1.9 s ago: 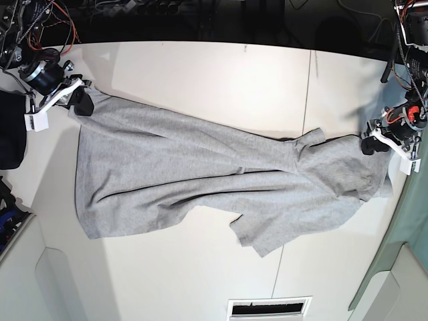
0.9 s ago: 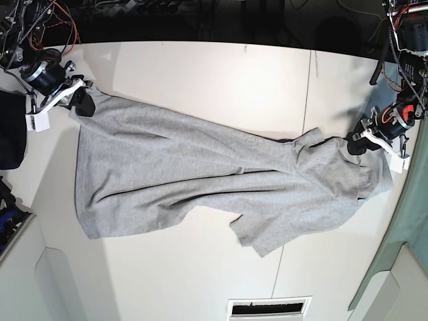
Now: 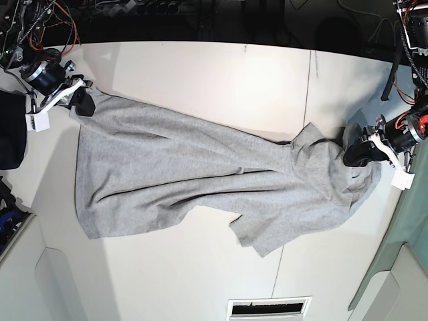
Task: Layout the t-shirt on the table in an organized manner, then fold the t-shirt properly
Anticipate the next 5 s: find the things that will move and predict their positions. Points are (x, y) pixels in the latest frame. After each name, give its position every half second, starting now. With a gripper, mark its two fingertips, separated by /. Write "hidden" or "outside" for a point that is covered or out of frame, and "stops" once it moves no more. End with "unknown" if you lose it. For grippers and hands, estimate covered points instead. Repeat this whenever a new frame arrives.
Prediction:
grey t-shirt: (214, 173) (214, 173) (213, 172) (212, 170) (211, 168) (211, 164) (211, 157) (211, 150) (210, 146) (209, 142) (209, 142)
robot's left gripper: (348, 168)/(342, 167) (356, 173)/(341, 171) (359, 177)/(344, 175) (344, 176)/(343, 176) (350, 167)/(349, 166) (347, 151)/(340, 147) (337, 147)/(336, 147) (321, 77)/(321, 76) (320, 38)/(315, 31) (366, 130)/(359, 124) (328, 172)/(319, 168)
robot's right gripper: (90, 121)/(89, 121) (90, 121)/(89, 121) (90, 121)/(89, 121) (95, 121)/(94, 121) (78, 123)/(77, 123) (79, 123)/(78, 122) (79, 123)/(78, 123) (56, 115)/(56, 115) (47, 120)/(46, 120) (55, 167)/(42, 165) (102, 161)/(100, 160)

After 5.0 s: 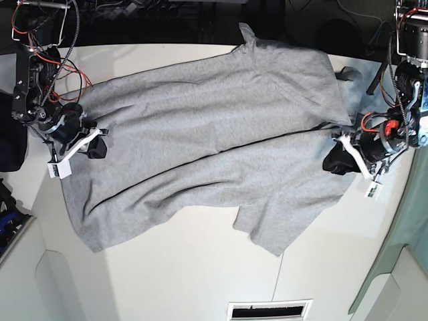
robot's left gripper: (328, 172)/(319, 168) (323, 197)/(318, 196) (318, 219)/(314, 218) (344, 167)/(337, 164) (315, 145)/(312, 144) (294, 189)/(291, 189) (320, 186)/(317, 185) (329, 110)/(326, 109) (336, 107)/(333, 106) (374, 94)/(371, 93) (367, 134)/(364, 133)
robot's right gripper: (102, 161)/(100, 160) (105, 139)/(105, 139) (97, 135)/(97, 135) (91, 172)/(91, 172) (103, 157)/(103, 157) (128, 128)/(127, 128) (137, 205)/(137, 205) (140, 184)/(139, 184) (109, 170)/(109, 170) (109, 170)/(109, 170) (125, 205)/(125, 206)

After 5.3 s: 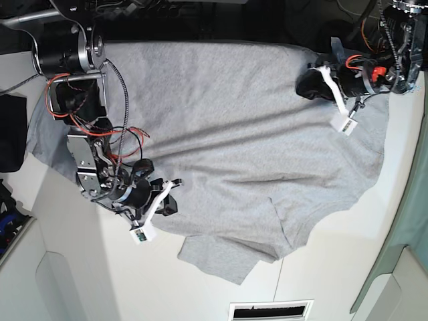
grey t-shirt: (211, 143) (214, 145) (219, 147) (222, 147) (225, 147) (229, 147) (231, 149) (234, 151) (239, 150) (243, 147) (243, 147)
robot's left gripper: (298, 95)/(295, 94) (306, 142)/(303, 142) (280, 195)/(278, 194) (281, 172)/(279, 171) (268, 103)/(265, 101) (300, 181)/(298, 181) (262, 217)/(259, 216) (315, 153)/(313, 152) (336, 160)/(333, 159) (350, 185)/(348, 184) (361, 174)/(359, 172)
robot's right gripper: (171, 213)/(171, 213) (128, 182)/(128, 182) (156, 134)/(155, 134) (159, 220)/(159, 220) (180, 194)/(180, 194) (145, 164)/(145, 164) (171, 150)/(171, 150) (150, 207)/(150, 207) (149, 169)/(149, 169) (149, 137)/(148, 137) (173, 146)/(173, 146)

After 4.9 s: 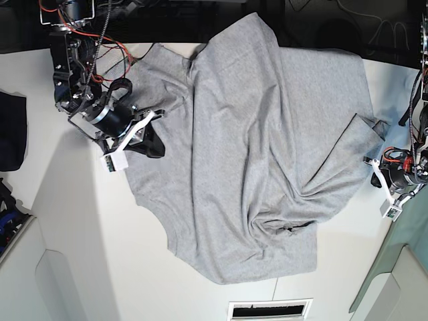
grey t-shirt: (243, 147) (243, 146) (240, 144) (235, 143) (232, 142) (228, 143) (225, 145) (220, 146) (210, 148) (206, 148) (206, 148)
robot's left gripper: (368, 185)/(366, 184) (362, 163)/(359, 162) (380, 182)/(377, 181) (370, 177)/(367, 176) (370, 161)/(369, 160) (356, 190)/(356, 189) (349, 197)/(349, 197) (341, 147)/(341, 147) (306, 196)/(306, 196) (308, 202)/(308, 201) (334, 174)/(334, 174)
robot's right gripper: (164, 158)/(163, 158) (170, 133)/(170, 134) (143, 114)/(143, 114) (134, 119)/(134, 119) (158, 119)/(158, 119) (130, 112)/(129, 112) (123, 176)/(123, 176) (148, 163)/(148, 163) (116, 154)/(115, 154) (102, 151)/(102, 151) (134, 193)/(134, 193)

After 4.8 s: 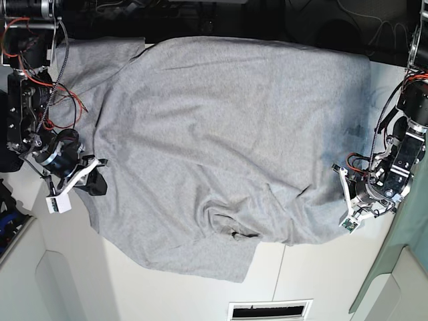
grey t-shirt: (206, 148) (206, 148) (198, 152) (193, 154) (192, 155) (190, 175) (190, 178) (190, 178) (189, 177) (189, 177) (190, 169)
robot's left gripper: (339, 198)/(339, 198) (333, 164)/(333, 163) (316, 192)/(315, 192) (336, 220)/(335, 220) (316, 132)/(315, 132) (319, 162)/(318, 161) (337, 165)/(328, 159) (369, 136)/(355, 130) (361, 118)/(346, 115) (338, 103)/(331, 101) (343, 101)/(342, 100)
robot's right gripper: (104, 196)/(103, 196) (153, 174)/(152, 174) (107, 187)/(106, 187) (83, 197)/(83, 197) (75, 113)/(75, 113) (90, 166)/(90, 166) (81, 182)/(81, 182) (56, 101)/(41, 97) (59, 90)/(45, 85) (79, 86)/(70, 82) (70, 74)/(70, 74)

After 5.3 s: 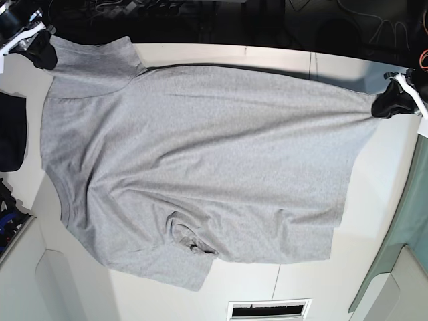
grey t-shirt: (191, 163) (194, 174) (197, 185) (197, 186) (197, 186) (197, 185) (196, 182) (194, 173) (191, 159) (189, 150) (190, 150)
robot's left gripper: (372, 114)/(371, 114) (374, 144)/(373, 144) (351, 168)/(350, 167) (359, 147)/(347, 145) (366, 146)/(351, 148) (369, 158)/(353, 162) (343, 142)/(342, 142) (342, 110)/(341, 109) (345, 99)/(342, 97) (348, 144)/(334, 138) (355, 191)/(339, 191)
robot's right gripper: (47, 68)/(46, 68) (26, 138)/(26, 138) (52, 160)/(52, 159) (64, 122)/(50, 117) (41, 104)/(28, 93) (68, 129)/(56, 117) (81, 133)/(68, 122) (62, 113)/(61, 112) (51, 74)/(50, 73) (9, 134)/outside (19, 205)/(5, 197)

